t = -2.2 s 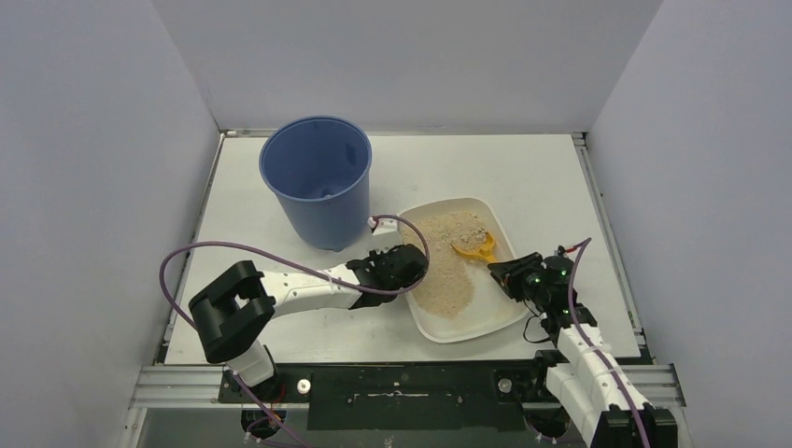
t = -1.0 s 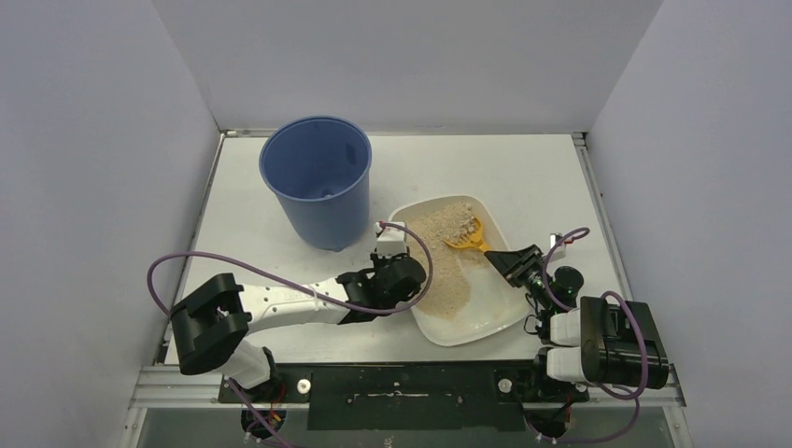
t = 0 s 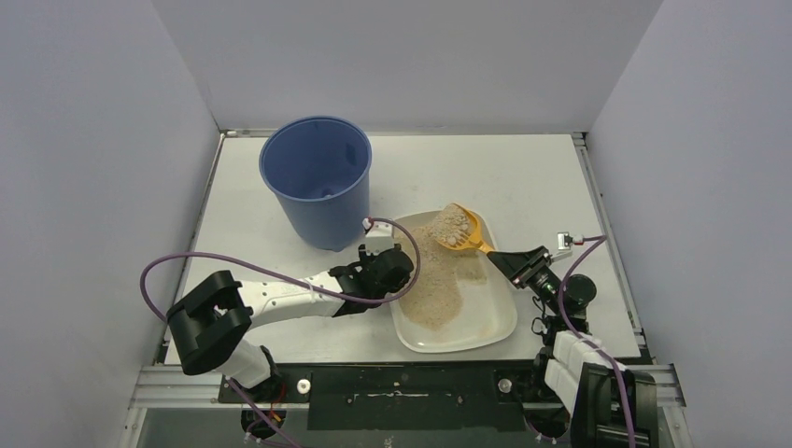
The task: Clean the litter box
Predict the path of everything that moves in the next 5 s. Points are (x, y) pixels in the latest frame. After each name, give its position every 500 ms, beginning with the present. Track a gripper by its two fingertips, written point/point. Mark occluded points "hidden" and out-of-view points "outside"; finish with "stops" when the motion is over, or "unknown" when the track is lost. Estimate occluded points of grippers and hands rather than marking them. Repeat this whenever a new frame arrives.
orange slotted scoop: (467, 233) (461, 234) (458, 235) (454, 236) (451, 240) (449, 240) (449, 241) (449, 242) (446, 233) (422, 183) (367, 144)
robot's left gripper: (382, 268)/(397, 268) (389, 250)/(414, 252) (387, 229)/(420, 237) (382, 224)/(416, 236) (372, 224)/(405, 236) (369, 222)/(403, 235) (369, 221)/(403, 234) (366, 219)/(401, 233) (335, 207)/(373, 220) (281, 207)/(325, 213) (250, 214)/(292, 209)
robot's right gripper: (490, 252)/(491, 253) (487, 254)/(487, 255) (485, 257)/(484, 259) (484, 259)/(483, 261) (480, 261)/(479, 263) (480, 263)/(479, 266) (483, 261)/(482, 263) (483, 262)/(482, 265) (481, 258)/(480, 260) (461, 201)/(462, 203) (405, 155)/(407, 157)

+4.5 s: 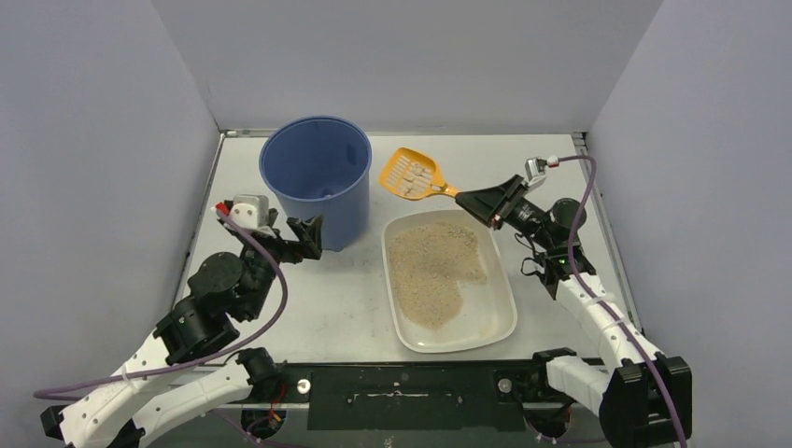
orange slotted scoop: (420, 178) (363, 141) (354, 137) (345, 138) (330, 138) (326, 142) (321, 151) (316, 154) (339, 139) (393, 143) (428, 199)
robot's left gripper: (277, 208)/(321, 213) (248, 214)/(290, 208) (241, 213)/(282, 205) stops
robot's right gripper: (457, 196)/(457, 198) (401, 153)/(403, 155) (381, 144)/(386, 143) (369, 154)/(374, 148) (361, 160)/(364, 152) (350, 156)/(351, 147) (349, 172)/(350, 163) (342, 171)/(344, 162) (359, 162)/(364, 154) (418, 166)/(426, 161) (448, 226)/(455, 224)

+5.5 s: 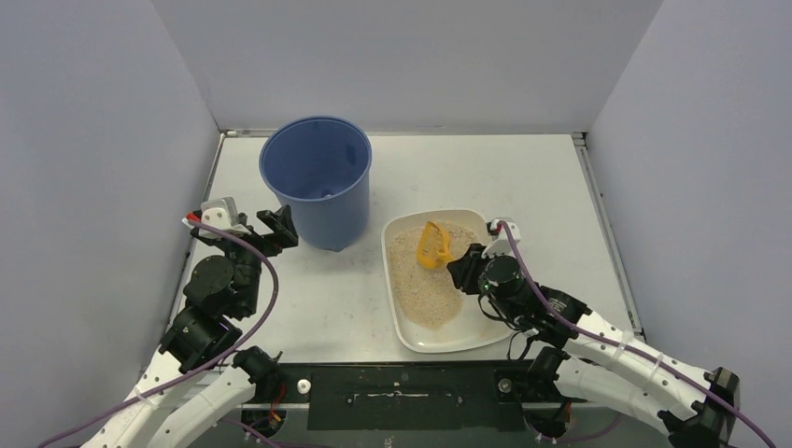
cream litter tray: (449, 281) (449, 281) (449, 281) (449, 281) (449, 281) (449, 281) (447, 271) (443, 248) (441, 227) stops
orange slotted scoop: (437, 250) (439, 258) (441, 266) (442, 270) (443, 270) (443, 270) (443, 261) (441, 241) (442, 221) stops
robot's right gripper: (451, 264)/(457, 264) (448, 263)/(455, 265) (443, 265)/(468, 273) (451, 261)/(487, 270) (466, 251)/(508, 254) (485, 267)/(523, 272) (495, 265)/(502, 267) (490, 250)/(496, 251) (492, 225)/(497, 226) (488, 215)/(516, 224) (468, 199)/(509, 204)

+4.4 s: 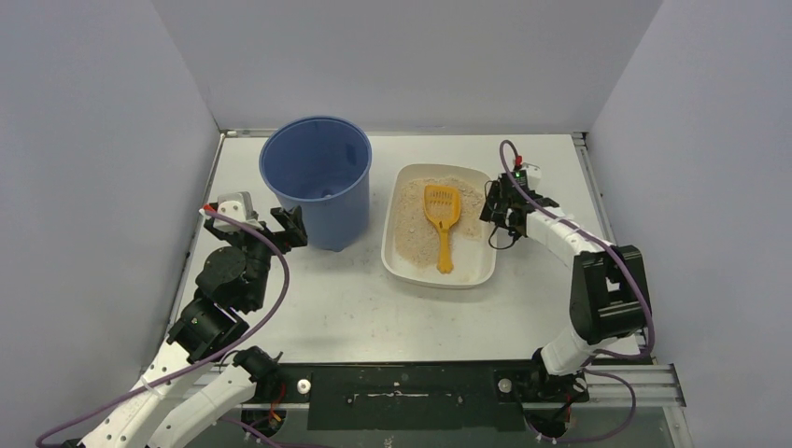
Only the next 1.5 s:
robot's right gripper: (489, 217)/(515, 225) (470, 198)/(510, 204) (422, 211)/(463, 204) (426, 229)/(466, 212)

